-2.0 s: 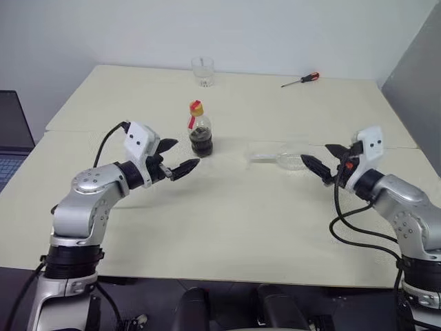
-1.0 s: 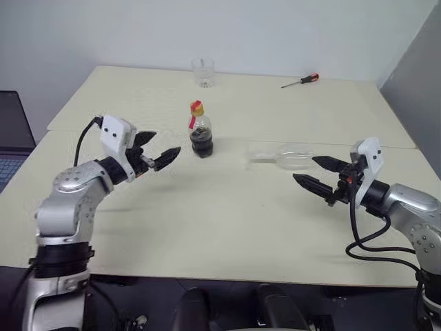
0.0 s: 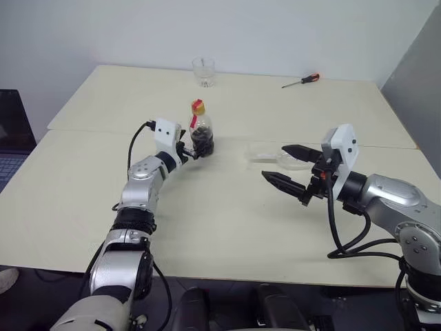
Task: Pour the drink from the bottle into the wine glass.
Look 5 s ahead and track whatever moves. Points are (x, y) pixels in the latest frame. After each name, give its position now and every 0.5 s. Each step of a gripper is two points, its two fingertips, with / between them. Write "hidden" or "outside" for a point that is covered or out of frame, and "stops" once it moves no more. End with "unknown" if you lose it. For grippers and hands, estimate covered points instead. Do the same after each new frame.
plastic bottle of dark drink: (201, 133) (201, 133) (203, 132) (217, 138) (232, 156) (242, 160) (245, 162) stops
yellow bottle cap with red tape: (197, 108) (197, 108) (201, 108) (212, 114) (229, 130) (242, 136) (247, 137) stops
left gripper: (185, 130)/(209, 143) (193, 130)/(217, 141) (198, 134)/(212, 142) (216, 141)/(229, 148) (233, 158)/(245, 166) (244, 162)/(254, 170) (247, 163)/(256, 170) stops
right gripper: (261, 172)/(281, 148) (260, 170)/(281, 145) (263, 167)/(285, 143) (256, 137)/(281, 118) (255, 139)/(279, 118) (249, 145)/(274, 123) (235, 148)/(260, 129) (233, 146)/(256, 129) (234, 143)/(252, 129) (234, 140)/(251, 129) (237, 142)/(248, 130)

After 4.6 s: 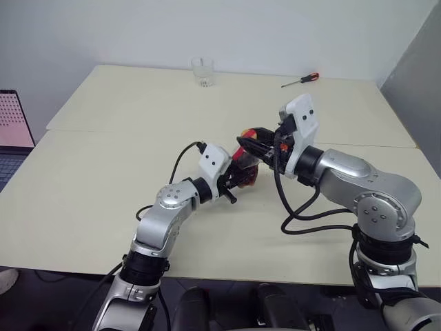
plastic bottle of dark drink: (247, 161) (247, 163) (248, 164) (250, 165) (252, 167) (255, 168) (256, 171) (256, 172) (256, 172) (260, 171) (263, 173)
yellow bottle cap with red tape: (249, 137) (249, 139) (249, 140) (250, 142) (253, 141) (255, 141) (258, 145) (259, 148) (260, 148) (263, 145) (267, 148)
left gripper: (248, 162)/(258, 170) (249, 163)/(258, 171) (250, 165)/(259, 173) (252, 166)/(260, 175) (257, 168)/(264, 178) (263, 170)/(267, 181) (265, 171)/(269, 183) (265, 172)/(269, 184) (265, 172)/(269, 184) (268, 171)/(272, 183) (272, 173)/(276, 186)
right gripper: (236, 138)/(251, 129) (238, 143)/(247, 130) (239, 148)/(243, 130) (242, 150)/(243, 122) (246, 150)/(258, 126) (249, 150)/(273, 129) (248, 154)/(274, 135) (249, 151)/(271, 138) (251, 151)/(265, 141) (259, 152)/(264, 136) (274, 163)/(273, 141)

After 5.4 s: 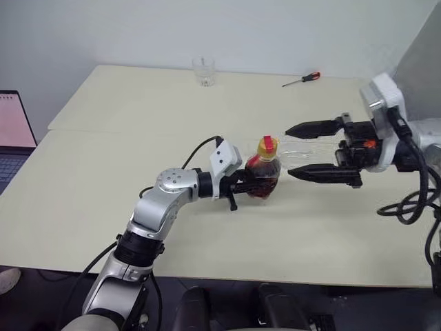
right gripper: (287, 172)/(285, 133) (257, 140)/(283, 117) (252, 139)/(282, 122) (257, 145)/(287, 128) (263, 151)/(293, 135) (270, 163)/(297, 143) (249, 143)/(277, 123) (250, 139)/(278, 121) (258, 147)/(282, 131) (263, 148)/(275, 139) (264, 145)/(271, 139)

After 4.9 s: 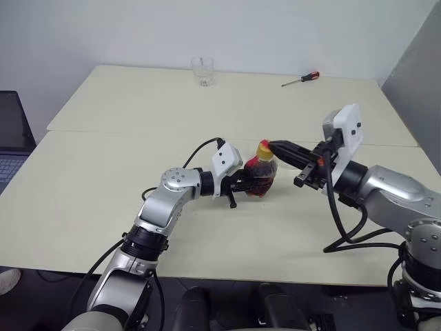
right gripper: (268, 145)/(271, 141) (246, 148)/(269, 132) (245, 147)/(272, 130) (250, 145)/(276, 130) (254, 144)/(279, 130) (255, 151)/(280, 135) (253, 151)/(277, 135) (240, 147)/(265, 130) (242, 138)/(268, 123) (248, 138)/(267, 126) (253, 140)/(265, 131)

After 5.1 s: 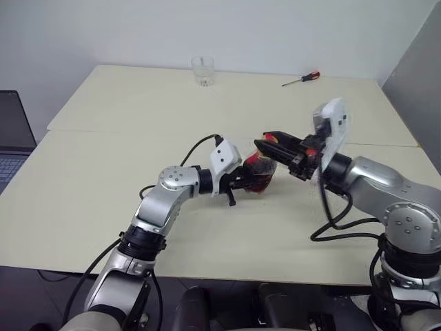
plastic bottle of dark drink: (260, 166) (256, 166) (198, 137) (164, 141) (159, 144) (154, 146) (150, 147) stops
yellow bottle cap with red tape: (270, 141) (322, 141) (363, 191) (364, 196) stops
left gripper: (266, 167)/(271, 178) (262, 166)/(266, 177) (197, 141)/(209, 148) (160, 145)/(174, 152) (150, 157)/(170, 163) (140, 169)/(166, 174) (156, 171)/(182, 183) (187, 156)/(208, 177) stops
right gripper: (254, 141)/(265, 132) (309, 135)/(320, 132) (358, 190)/(367, 185) (328, 160)/(354, 161) (298, 161)/(317, 163) (268, 163)/(280, 164) (259, 158)/(270, 163) (264, 151)/(275, 165) (263, 143)/(271, 164) (264, 147)/(271, 165) (252, 142)/(260, 163)

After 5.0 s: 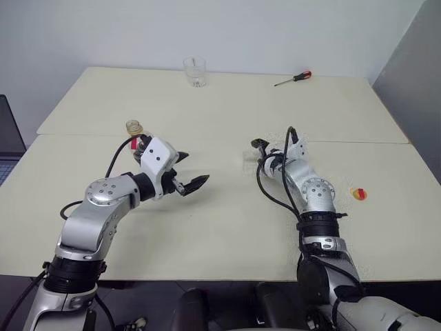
plastic bottle of dark drink: (147, 148) (147, 148) (147, 148) (147, 148) (147, 148) (147, 148) (147, 148) (150, 147) (154, 146) (154, 146) (158, 128)
clear wine glass: (278, 155) (277, 152) (247, 119) (226, 146) (225, 149) (228, 148) (228, 148) (231, 148) (234, 148) stops
left gripper: (189, 154)/(209, 175) (189, 155)/(209, 176) (189, 178)/(208, 198) (184, 172)/(205, 189) (171, 150)/(196, 165) (174, 140)/(198, 161) (137, 143)/(165, 165) (113, 161)/(145, 173) (118, 153)/(150, 164) (136, 147)/(165, 160) (149, 131)/(169, 140)
right gripper: (252, 142)/(260, 163) (254, 151)/(259, 160) (234, 139)/(242, 137) (222, 161)/(232, 159) (220, 163)/(229, 161) (217, 175)/(236, 159) (260, 187)/(273, 164) (278, 150)/(289, 119) (263, 153)/(270, 119) (263, 157)/(270, 123) (272, 154)/(284, 120)

